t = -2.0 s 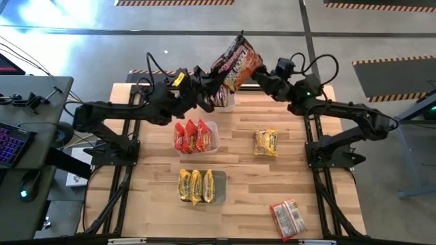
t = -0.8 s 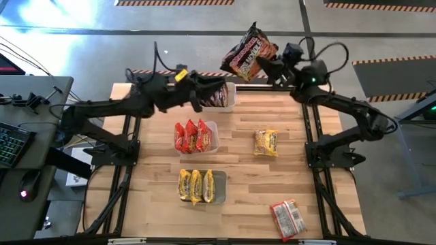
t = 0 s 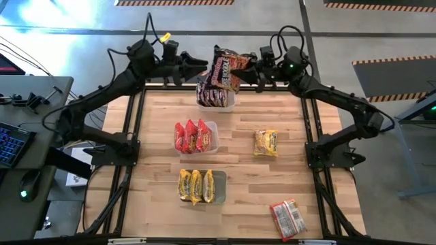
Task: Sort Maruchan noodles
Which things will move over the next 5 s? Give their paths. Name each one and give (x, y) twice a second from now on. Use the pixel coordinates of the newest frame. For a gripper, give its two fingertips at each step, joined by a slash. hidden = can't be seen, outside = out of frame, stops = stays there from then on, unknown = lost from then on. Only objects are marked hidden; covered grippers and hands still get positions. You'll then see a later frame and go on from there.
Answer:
dark brown noodle packet: (228, 69) (230, 72) (230, 73) (226, 68) (224, 67) (224, 80) (226, 88) (227, 89) stops
robot's left gripper: (208, 64)/(208, 68) (221, 70)/(220, 75) (230, 70)/(229, 74) (226, 63)/(226, 64) (224, 65)/(226, 65) (230, 78)/(233, 78) (225, 83)/(228, 83) (225, 88)/(228, 88) (226, 87)/(231, 87) (225, 90)/(228, 90) (223, 89)/(231, 90)
robot's right gripper: (232, 71)/(231, 67) (232, 73)/(231, 70) (232, 74)/(231, 71) (237, 66)/(237, 61) (269, 62)/(271, 59) (275, 63)/(275, 63) (274, 66)/(274, 66) stops

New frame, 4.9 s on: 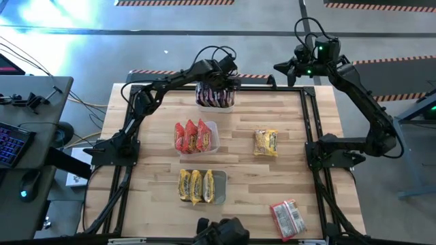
robot's left gripper: (223, 90)/(230, 90) (225, 89)/(229, 90) (230, 80)/(234, 81) (230, 89)/(232, 90) (238, 85)/(239, 85) (243, 95)/(243, 95) (222, 100)/(222, 100) (220, 104)/(220, 104) stops
robot's right gripper: (274, 67)/(274, 67) (274, 67)/(274, 67) (274, 69)/(274, 69) (274, 68)/(274, 68) (276, 72)/(276, 72) (267, 87)/(267, 87) (272, 123)/(272, 123) (273, 146)/(282, 147) (264, 142)/(272, 146) (271, 140)/(280, 142) (269, 141)/(275, 143)

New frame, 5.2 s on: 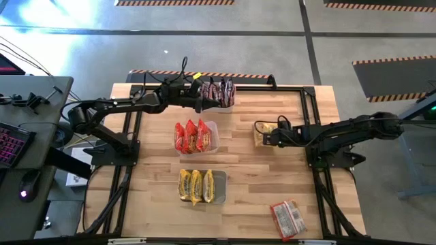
yellow noodle packet: (266, 135) (257, 147) (255, 149) (255, 149) (255, 149) (253, 149) (250, 152) (246, 148) (244, 132) (243, 126) (243, 126)
robot's left gripper: (220, 104)/(220, 104) (219, 105)/(220, 105) (217, 110)/(218, 110) (217, 110)/(218, 110) (217, 109)/(218, 110) (217, 109)/(218, 109) (217, 109)/(218, 109) (218, 110)/(218, 110) (229, 119)/(230, 121) (235, 115)/(237, 123) (235, 119)/(236, 127)
robot's right gripper: (269, 140)/(271, 140) (263, 145)/(263, 145) (261, 135)/(261, 134) (266, 141)/(275, 143) (264, 145)/(272, 149) (260, 140)/(267, 144) (254, 143)/(259, 145) (252, 138)/(253, 139) (247, 123)/(247, 123) (244, 119)/(244, 119) (243, 119)/(243, 119)

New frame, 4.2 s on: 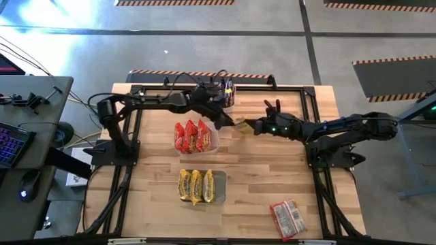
yellow noodle packet: (244, 126) (243, 126) (242, 126) (242, 126) (242, 126) (241, 124) (233, 130) (223, 138) (218, 162) (217, 184) (216, 185)
robot's left gripper: (232, 121)/(234, 124) (235, 117)/(236, 125) (236, 120)/(238, 128) (240, 122)/(241, 130) (241, 124)/(241, 128) (239, 123)/(239, 125) (227, 113)/(227, 115) (217, 126)/(220, 128) (221, 164)/(224, 164) (214, 180)/(218, 180) (209, 178)/(213, 179)
robot's right gripper: (245, 120)/(245, 120) (244, 119)/(244, 119) (243, 119)/(243, 119) (243, 119)/(243, 119) (243, 118)/(243, 118) (244, 114)/(245, 112) (261, 104)/(262, 103) (263, 112)/(263, 112) (262, 117)/(262, 117) stops

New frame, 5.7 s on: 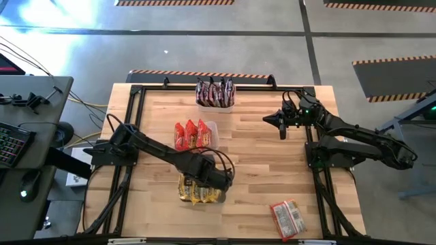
robot's left gripper: (211, 182)/(215, 182) (214, 180)/(217, 180) (216, 184)/(220, 184) (214, 179)/(218, 180) (220, 181)/(226, 182) (220, 179)/(228, 181) (221, 176)/(224, 177) (230, 159)/(230, 159) (237, 156)/(237, 156) (224, 145)/(224, 145) (215, 141)/(215, 141)
robot's right gripper: (263, 119)/(263, 119) (263, 119)/(263, 119) (263, 119)/(263, 119) (263, 119)/(263, 119) (263, 119)/(263, 119) (263, 119)/(263, 119) (263, 119)/(263, 119) (262, 121)/(262, 121) (262, 121)/(262, 121) (270, 145)/(271, 144) (282, 189)/(287, 186)

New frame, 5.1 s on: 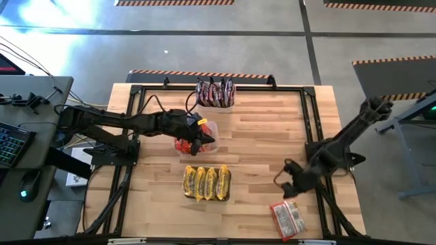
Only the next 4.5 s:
red and white noodle packet: (288, 219) (288, 219) (282, 213) (275, 206) (269, 199) (268, 189) (267, 178) (266, 175) (264, 170) (260, 169)
robot's right gripper: (283, 197)/(290, 194) (296, 214)/(301, 211) (301, 219)/(301, 218) (285, 207)/(285, 207) (278, 185)/(278, 185) (277, 212)/(278, 210) (271, 190)/(273, 187) (270, 199)/(280, 195) (263, 189)/(273, 187) (266, 184)/(266, 183)

